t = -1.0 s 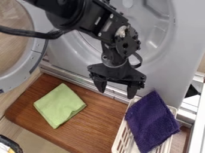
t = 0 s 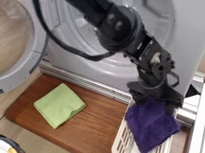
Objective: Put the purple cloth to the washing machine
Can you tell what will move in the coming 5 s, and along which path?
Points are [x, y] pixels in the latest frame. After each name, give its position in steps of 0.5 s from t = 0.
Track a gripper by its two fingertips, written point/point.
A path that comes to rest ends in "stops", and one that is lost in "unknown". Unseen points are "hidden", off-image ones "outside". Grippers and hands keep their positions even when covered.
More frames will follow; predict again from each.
purple cloth: [152, 123] [151, 124] [150, 125] [142, 116] [133, 107] [111, 82] [109, 63] [120, 55] [120, 52] stops
black robot gripper: [140, 107]/[169, 115] [140, 110]/[165, 117] [144, 115]/[157, 120] [138, 106]/[148, 109] [132, 97]/[139, 99] [110, 71]/[117, 72] [108, 54]/[114, 54] [119, 47]/[126, 47] [114, 43]/[133, 44] [104, 43]/[130, 45] [99, 48]/[127, 52]

